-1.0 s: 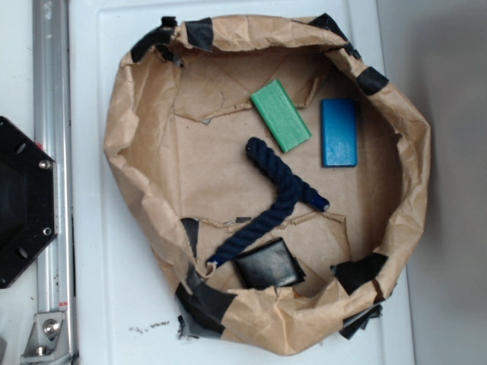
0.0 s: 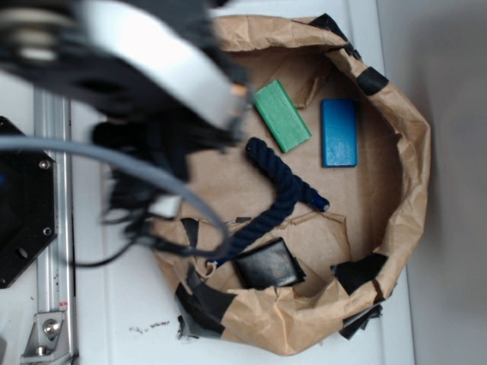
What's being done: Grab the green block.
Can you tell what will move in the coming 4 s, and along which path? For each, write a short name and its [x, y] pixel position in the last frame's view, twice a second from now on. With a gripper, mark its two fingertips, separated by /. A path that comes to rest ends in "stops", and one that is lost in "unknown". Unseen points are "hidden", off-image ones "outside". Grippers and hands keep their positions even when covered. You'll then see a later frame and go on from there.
green block: [281, 116] hidden hidden [282, 118] [282, 118] [282, 119] [287, 118] [293, 117] [298, 116]
black robot gripper: [126, 156]/[194, 133] [223, 140]/[281, 120] [245, 124]/[297, 105] [250, 116]/[299, 98] [255, 114]/[304, 98] [259, 115]/[306, 101] [267, 116]/[308, 105] [275, 118]/[311, 109] [283, 119]/[314, 113]

